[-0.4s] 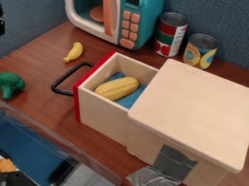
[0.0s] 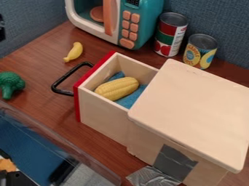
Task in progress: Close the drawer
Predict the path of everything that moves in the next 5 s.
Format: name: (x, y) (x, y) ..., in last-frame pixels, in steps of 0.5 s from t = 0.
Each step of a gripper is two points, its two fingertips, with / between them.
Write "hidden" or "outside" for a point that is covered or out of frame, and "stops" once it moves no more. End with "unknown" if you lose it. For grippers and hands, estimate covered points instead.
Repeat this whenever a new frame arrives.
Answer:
wooden drawer with red front and black handle: (127, 98) (127, 98) (127, 98) (127, 98) (127, 98) (127, 98) (139, 104) (158, 112) (172, 117) (182, 122) (182, 122)
black robot gripper: outside outside (10, 59)/(19, 39) (18, 65)/(29, 46) (32, 77)/(45, 59) (46, 88)/(61, 71) (58, 100)/(73, 81) (75, 110)/(90, 90) (89, 117)/(104, 97) (99, 123)/(114, 103) (100, 124)/(115, 104)

